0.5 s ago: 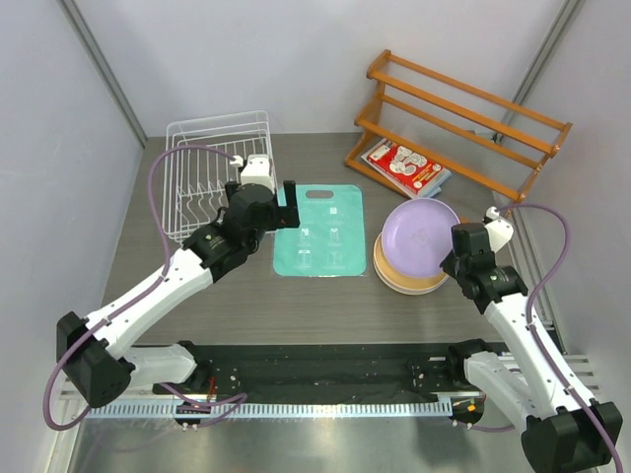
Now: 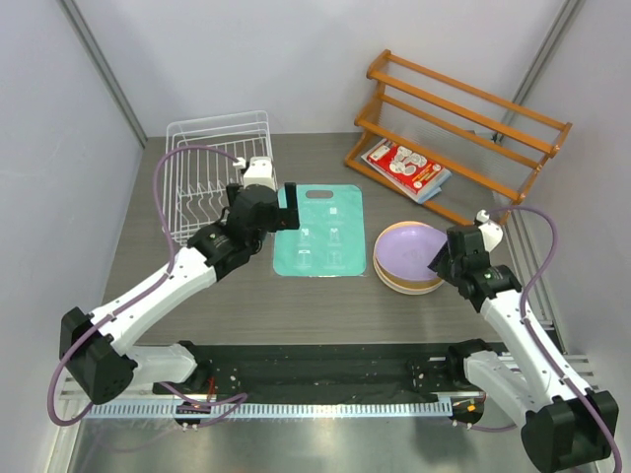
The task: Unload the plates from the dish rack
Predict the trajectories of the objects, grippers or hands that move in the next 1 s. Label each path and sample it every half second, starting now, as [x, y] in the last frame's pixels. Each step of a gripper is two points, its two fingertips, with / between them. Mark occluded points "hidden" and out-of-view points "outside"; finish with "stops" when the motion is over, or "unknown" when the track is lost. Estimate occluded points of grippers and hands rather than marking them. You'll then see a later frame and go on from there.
robot's right gripper: [436, 262]/[450, 271] [440, 232]/[470, 249] [427, 232]/[461, 243]

